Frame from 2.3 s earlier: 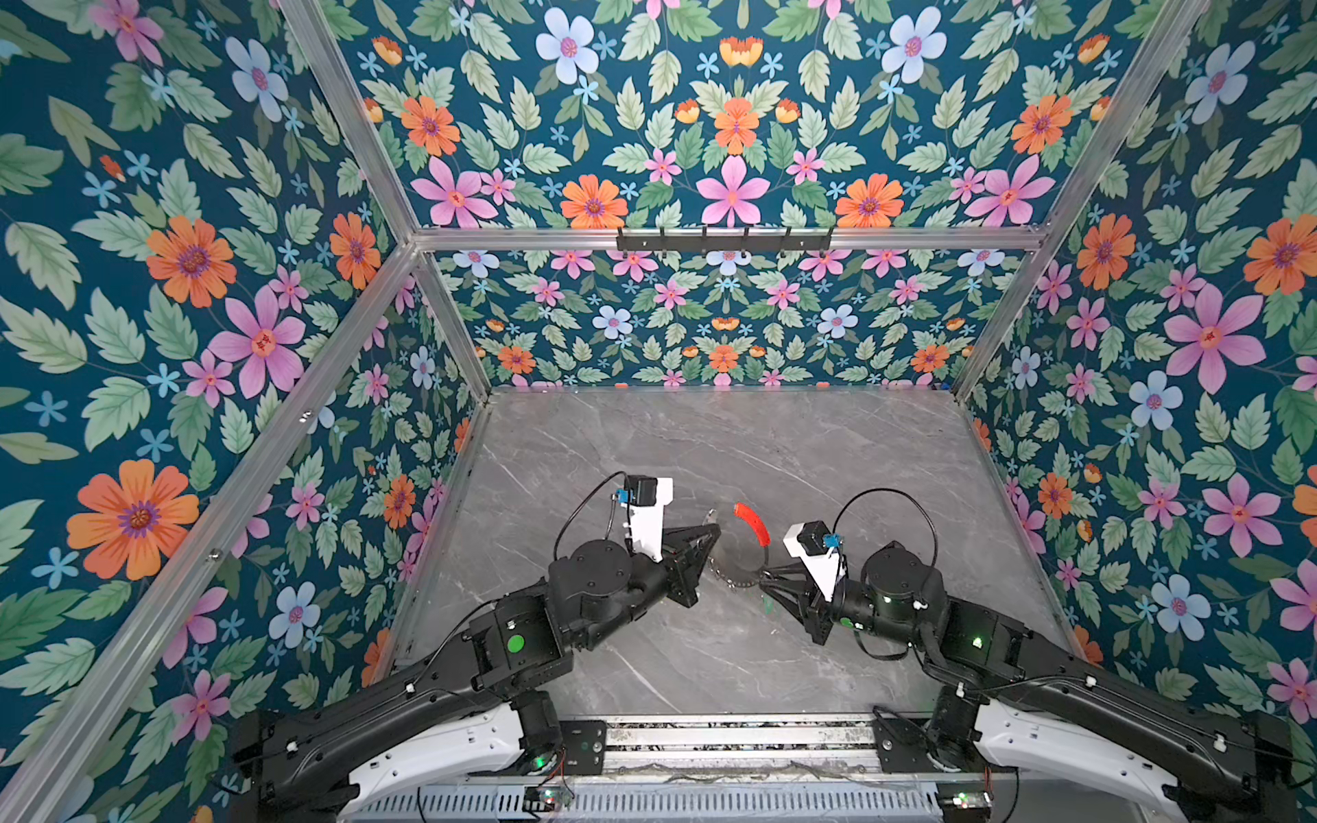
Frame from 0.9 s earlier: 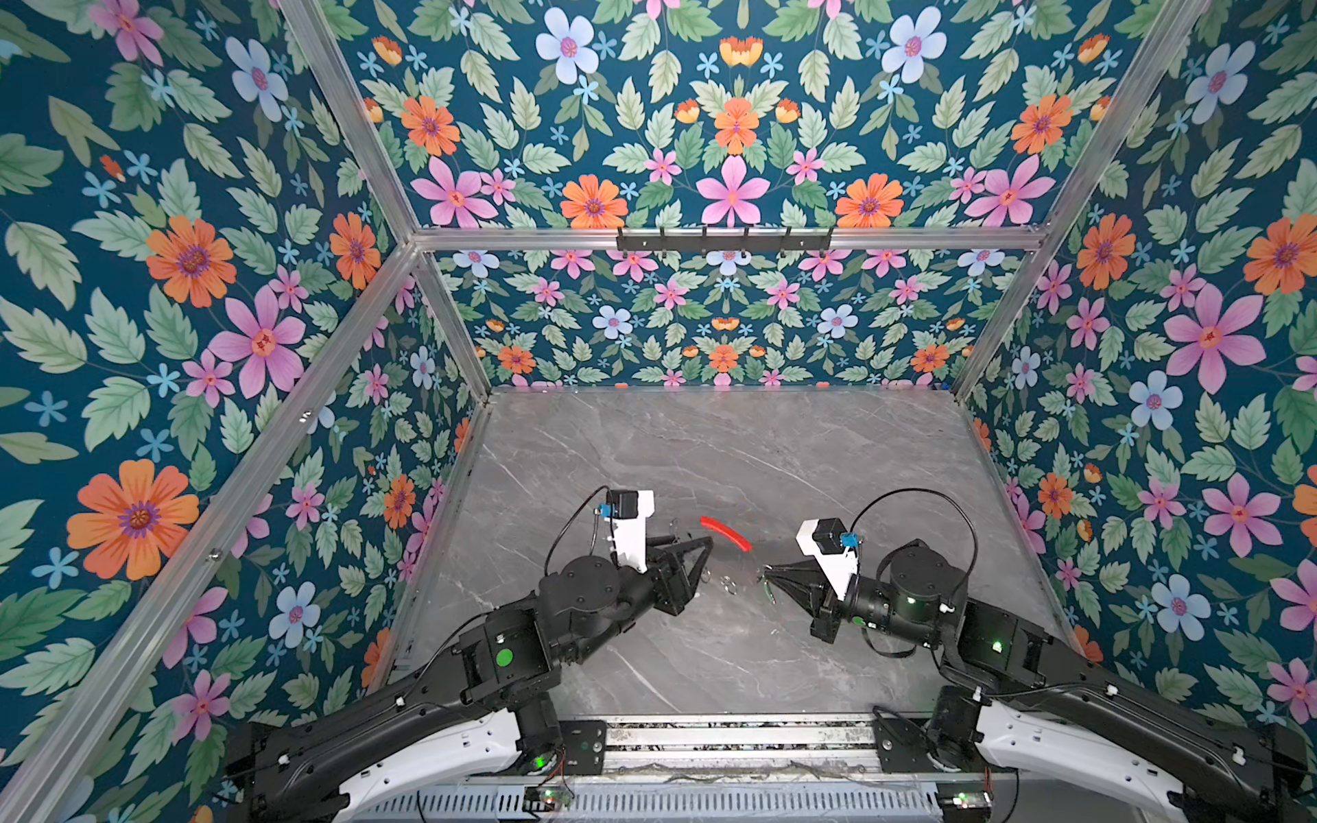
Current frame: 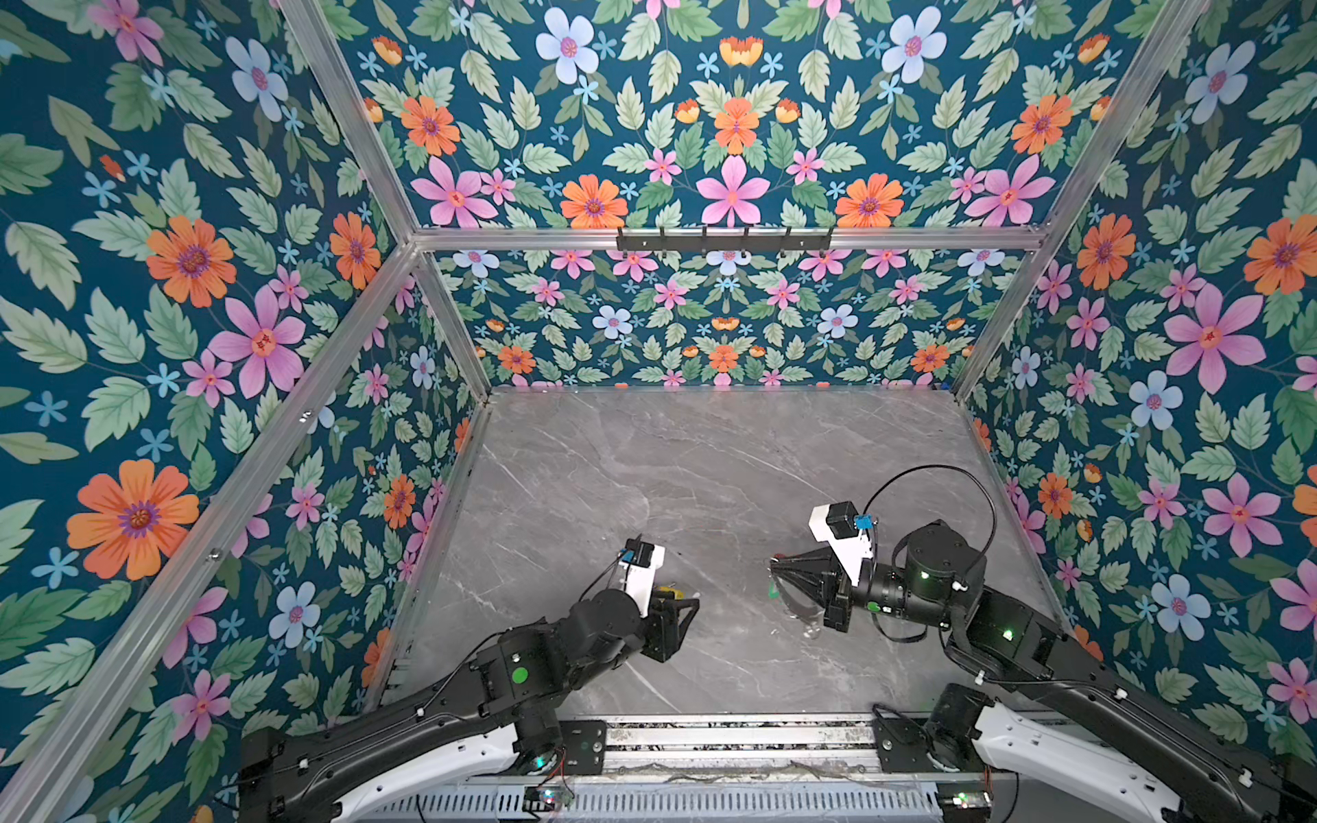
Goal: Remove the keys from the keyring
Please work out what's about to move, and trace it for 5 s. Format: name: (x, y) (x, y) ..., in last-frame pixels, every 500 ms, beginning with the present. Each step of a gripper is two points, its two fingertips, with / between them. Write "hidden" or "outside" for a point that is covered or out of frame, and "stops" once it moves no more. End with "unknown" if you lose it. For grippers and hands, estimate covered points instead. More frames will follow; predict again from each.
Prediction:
large metal keyring with red grip: (794, 591) (782, 613) (751, 597) (770, 621) (765, 592) (763, 575) (762, 568) (765, 571) (761, 598) (756, 594) (751, 581)
key with green tag: (774, 588) (770, 599) (763, 615) (769, 619) (764, 601) (760, 584) (761, 576) (763, 576) (762, 597) (758, 594) (753, 583)
robot's left gripper: (675, 597)/(698, 605) (732, 570)/(747, 591) (747, 583)/(757, 602) (762, 601)/(763, 604) (762, 590)/(762, 591) (756, 563)/(757, 564) (753, 559)/(753, 559) (745, 550)/(752, 566) (740, 554)/(751, 573) (753, 580)/(758, 589) (762, 588)/(762, 589)
robot's right gripper: (772, 567)/(772, 566) (763, 590)/(763, 589) (763, 602)/(763, 602) (763, 604)/(763, 603) (778, 599)/(780, 574) (780, 570)/(784, 549) (767, 563)/(767, 551) (768, 558)/(767, 557) (766, 575)/(766, 574) stops

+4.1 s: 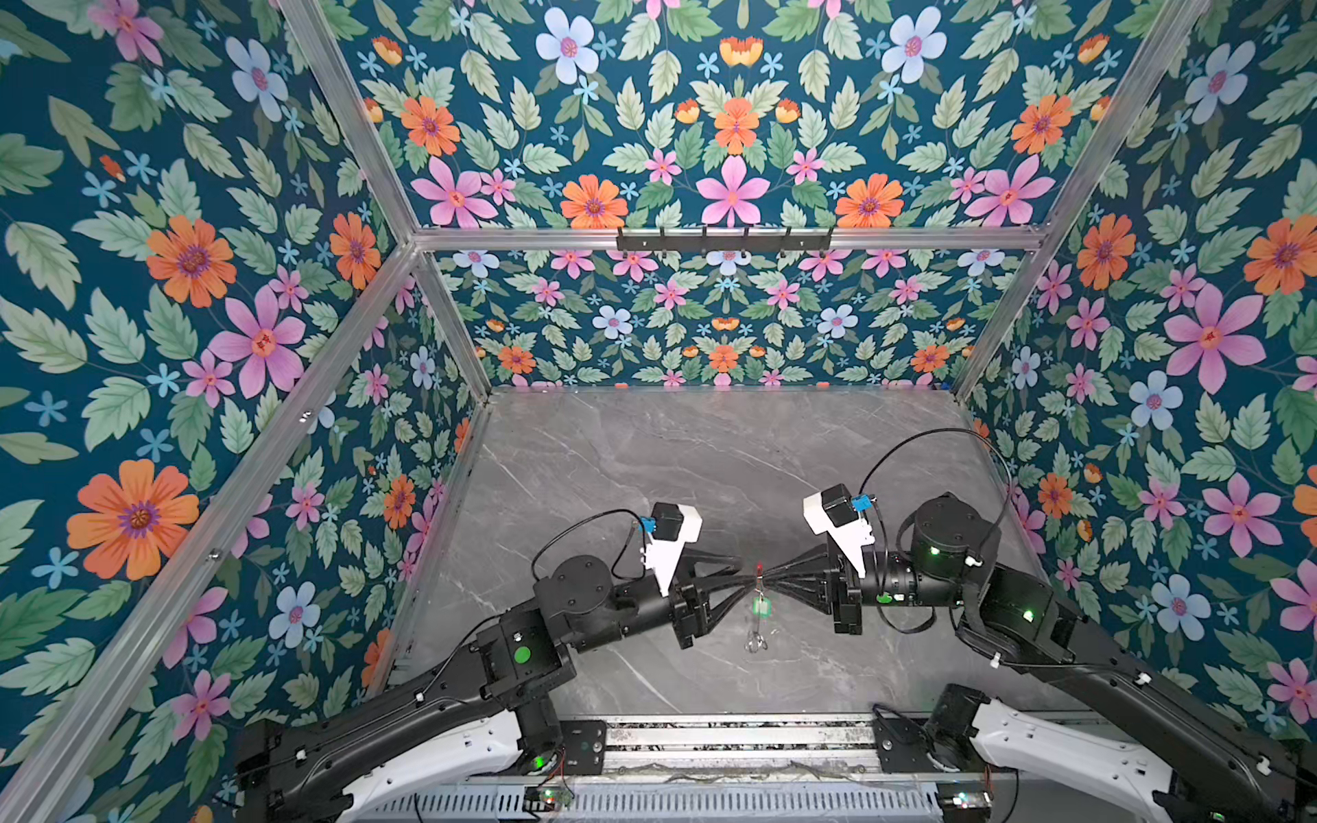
large metal keyring with red grip: (759, 605) (755, 592) (751, 578) (748, 568) (751, 574) (753, 592) (772, 606) (777, 616) (770, 635) stops
key with green tag: (761, 603) (757, 592) (753, 581) (750, 571) (754, 566) (757, 572) (768, 594) (777, 610) (777, 622) stops
robot's left gripper: (744, 563)/(755, 581) (755, 584)/(758, 590) (760, 586)/(760, 586) (746, 555)/(746, 555) (746, 546)/(746, 546) (745, 546)/(745, 548) (748, 546)/(758, 562) (757, 578)/(766, 594) (766, 593)/(772, 608) (773, 605)/(776, 614) (775, 613)/(776, 613)
robot's right gripper: (764, 580)/(764, 579) (763, 589)/(763, 588) (768, 593)/(770, 576) (771, 565)/(774, 544) (761, 555)/(762, 542) (760, 548)/(760, 547) (771, 572)/(771, 571) (780, 597)/(780, 596) stops

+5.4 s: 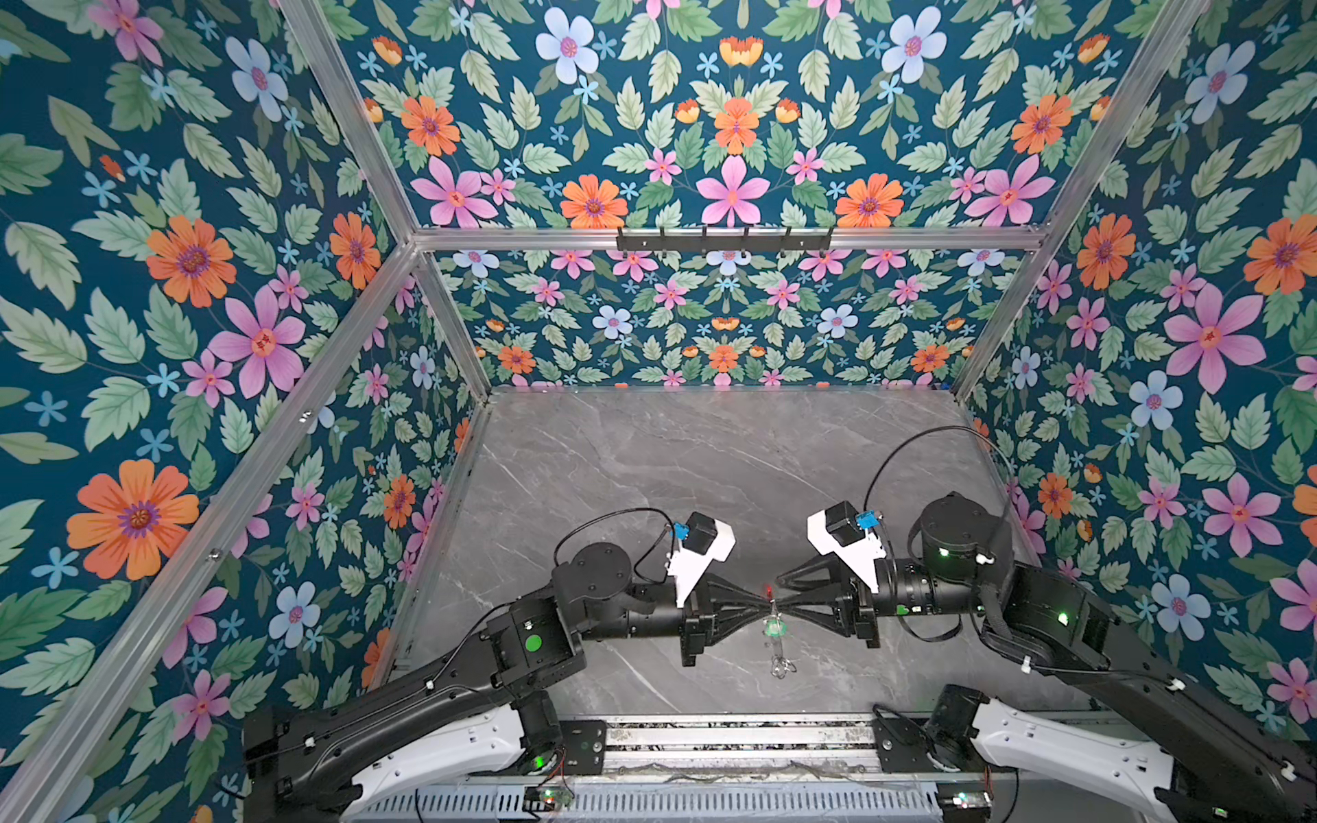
large metal keyring with red grip: (776, 628) (755, 553) (755, 573) (744, 578) (759, 574) (756, 597) (747, 610) (753, 613) (751, 619) (755, 628) (758, 636)
key with green tag: (774, 625) (755, 556) (755, 553) (749, 557) (759, 572) (759, 584) (756, 589) (757, 602) (759, 603) (761, 611) (762, 620)
robot's left gripper: (771, 606)/(771, 607) (755, 545)/(755, 545) (758, 535)/(758, 535) (748, 542)/(748, 542) (753, 562)/(754, 562) (753, 569)/(754, 570) (749, 567)/(749, 568) (741, 559)/(752, 583) (746, 578)/(754, 595) (756, 594)/(758, 600) (760, 603)/(760, 603)
robot's right gripper: (777, 604)/(778, 584) (791, 570)/(798, 548) (790, 574)/(799, 553) (786, 568)/(797, 547) (778, 559)/(787, 534) (766, 568)/(766, 551) (761, 566)/(761, 565) (764, 569)/(764, 568) (766, 579)/(766, 578) (766, 589)/(766, 588) (763, 592)/(763, 591)

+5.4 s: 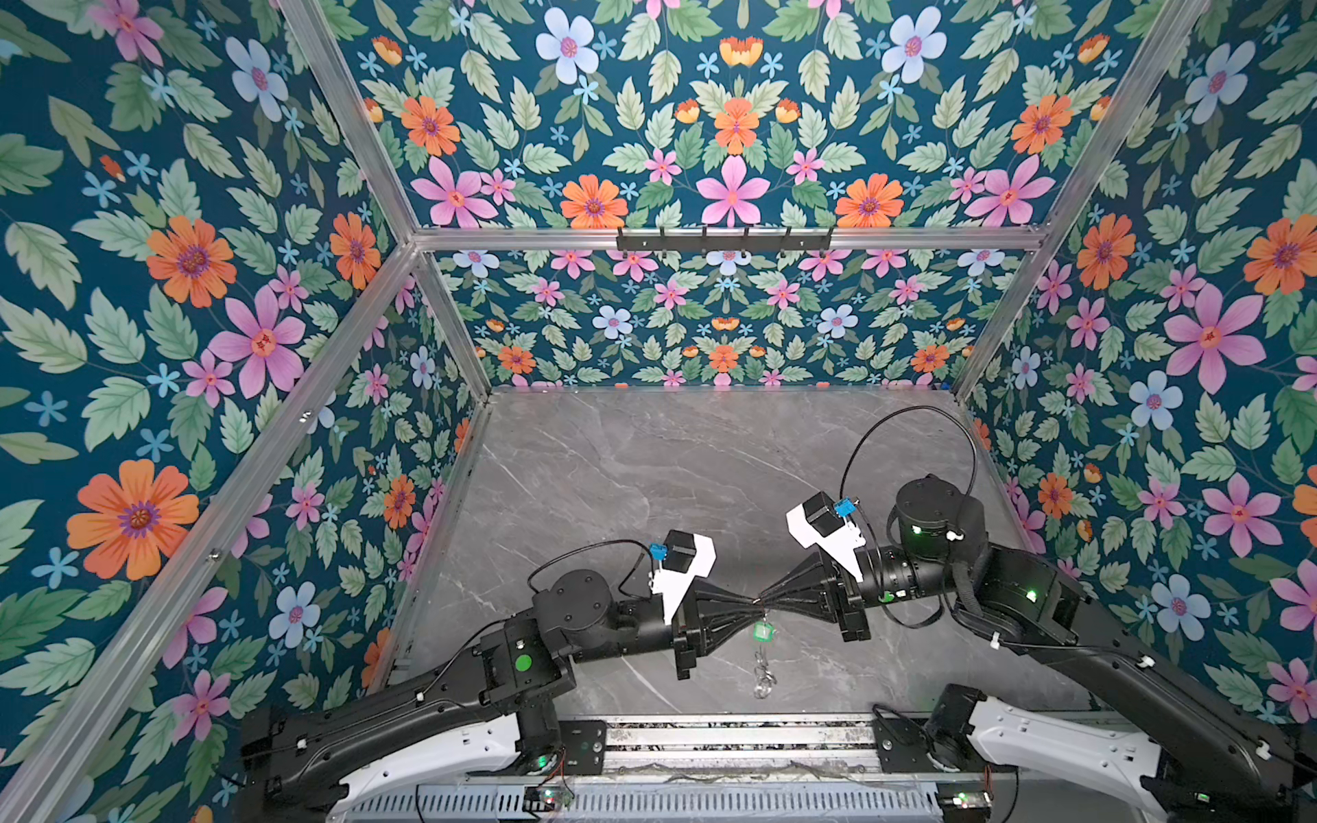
large metal keyring with red grip: (761, 644) (753, 623) (751, 596) (749, 593) (750, 592) (754, 589) (752, 603) (761, 623) (763, 620) (755, 621) (751, 616)
key with green tag: (763, 628) (759, 615) (758, 588) (757, 584) (763, 581) (771, 577) (769, 580) (765, 584) (761, 592) (753, 600) (750, 604)
robot's left gripper: (764, 610)/(765, 615) (762, 595)/(762, 595) (758, 565)/(758, 566) (761, 565)/(761, 565) (759, 563)/(759, 564) (761, 580)/(761, 581) (761, 594)/(761, 595) (761, 596)/(761, 596) (762, 595)/(763, 596) (755, 589)/(755, 589) (752, 589)/(752, 590)
robot's right gripper: (763, 598)/(763, 597) (770, 598)/(771, 570) (775, 592)/(784, 566) (755, 594)/(762, 570) (757, 586)/(758, 583) (774, 572)/(774, 571) (769, 579)/(770, 578) (761, 582)/(761, 581) (757, 589)/(757, 588) (752, 592)/(752, 591) (749, 598)/(749, 596)

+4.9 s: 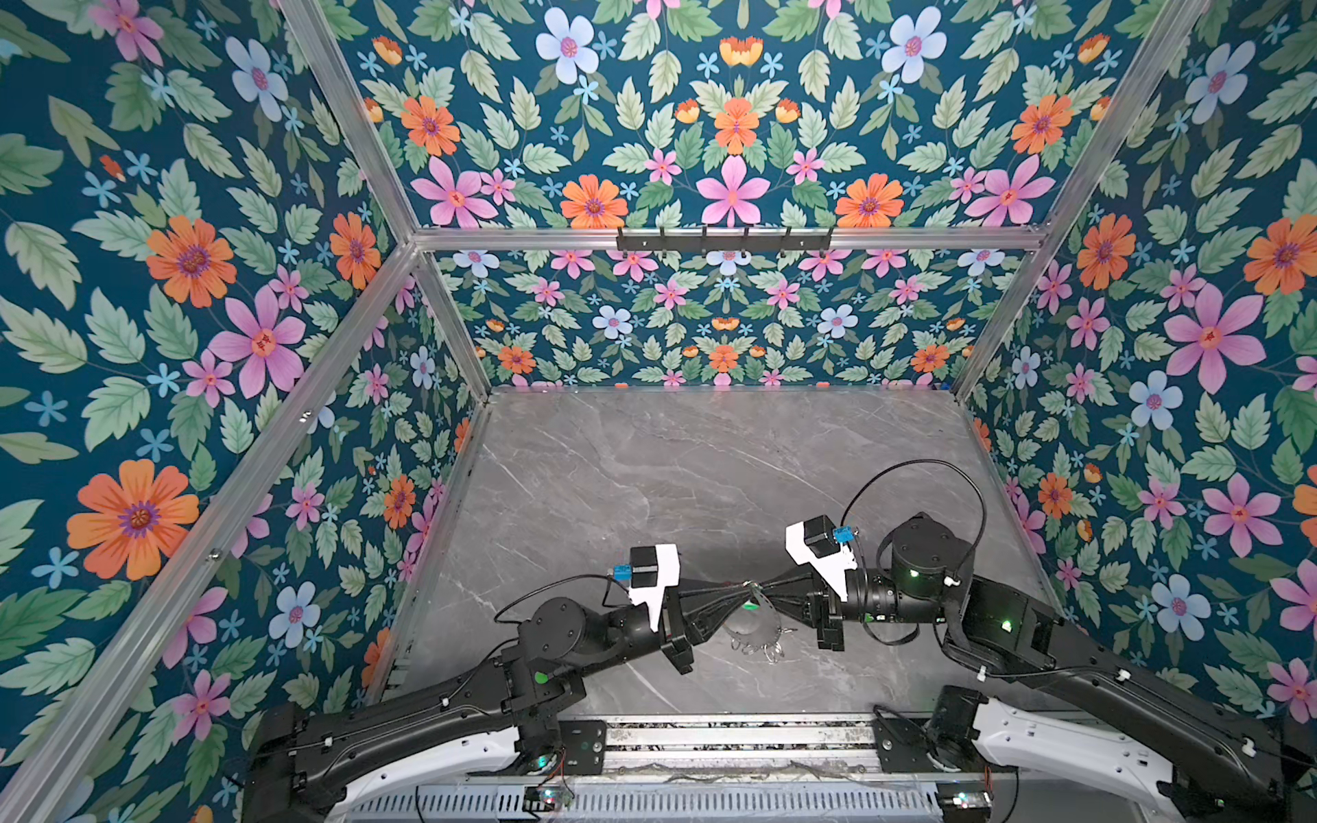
large metal keyring with red grip: (753, 617) (741, 609) (746, 617) (752, 626) (753, 625) (753, 622) (756, 622) (768, 634) (770, 638) (772, 640) (759, 634)
key with green tag: (751, 603) (745, 609) (752, 613) (760, 617) (761, 614) (760, 610) (762, 608) (772, 614) (780, 623) (780, 623) (772, 613)
robot's left gripper: (751, 589)/(751, 590) (750, 590)/(750, 591) (754, 599)/(754, 600) (754, 605)/(755, 606) (748, 598)/(748, 598) (747, 594)/(747, 595) (734, 571)/(743, 599) (759, 591)/(765, 607) (771, 610)/(773, 615) (774, 614)/(775, 614) (763, 605)/(763, 605)
robot's right gripper: (749, 597)/(749, 596) (747, 601)/(747, 600) (762, 614)/(765, 586) (770, 596)/(772, 564) (757, 601)/(755, 582) (752, 595)/(752, 594) (767, 590)/(767, 589) (778, 604)/(778, 603) (777, 610)/(778, 609) (777, 610)/(777, 609) (774, 629)/(777, 590)

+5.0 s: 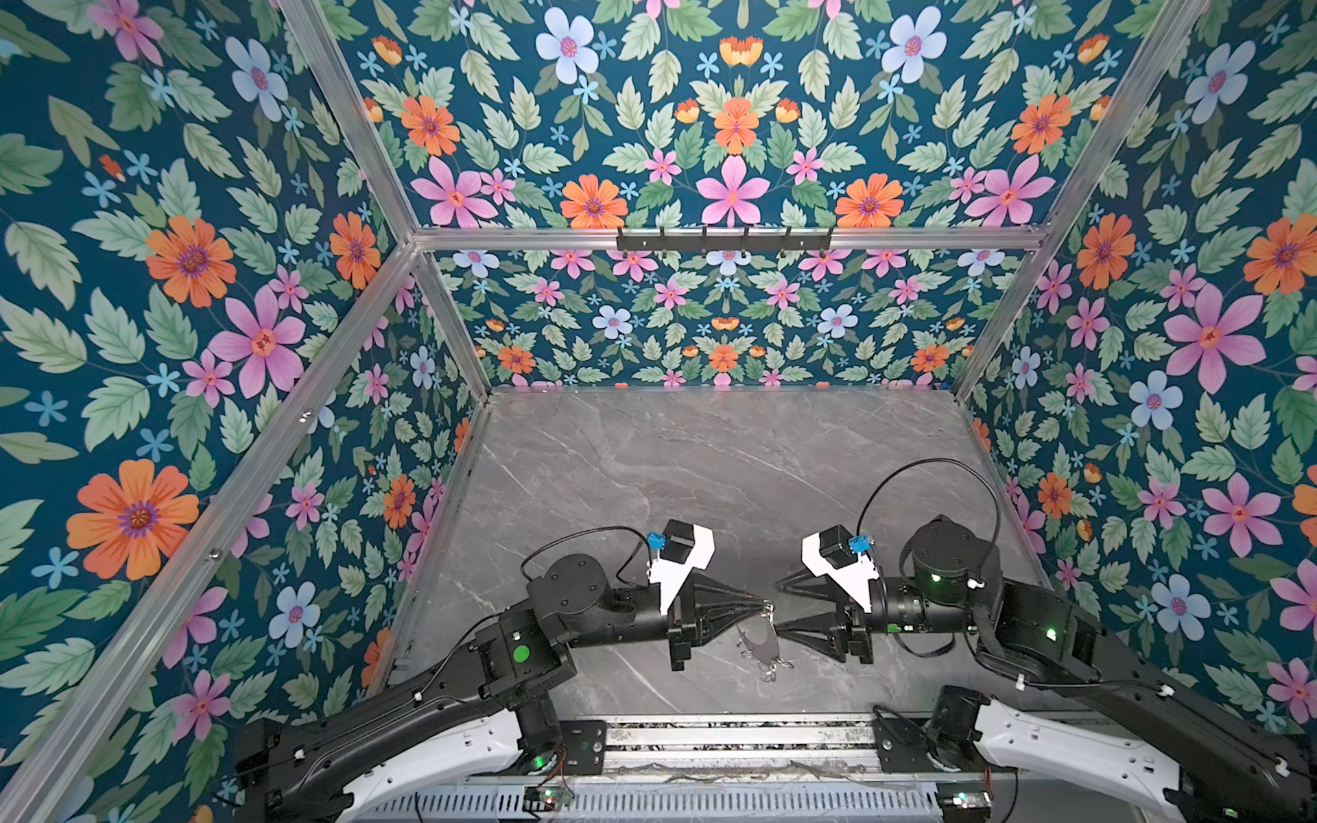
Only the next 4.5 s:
large metal keyring with red grip: (759, 634) (753, 646) (744, 651) (752, 625) (756, 618) (760, 627) (762, 630) (741, 599) (755, 613) (774, 628)
robot's left gripper: (763, 605)/(763, 605) (763, 608)/(763, 608) (757, 594)/(757, 595) (760, 594)/(760, 594) (753, 591)/(753, 591) (754, 586)/(754, 587) (755, 587)/(756, 588) (748, 580)/(748, 581) (743, 562)/(751, 591) (766, 585)/(774, 605)
robot's right gripper: (774, 629)/(777, 590) (766, 623)/(766, 596) (766, 615)/(766, 605) (766, 614)/(767, 602) (757, 613)/(757, 612) (758, 623)/(760, 600) (770, 594)/(773, 563) (758, 588)/(758, 583) (770, 587)/(770, 586) (780, 600)/(780, 599)

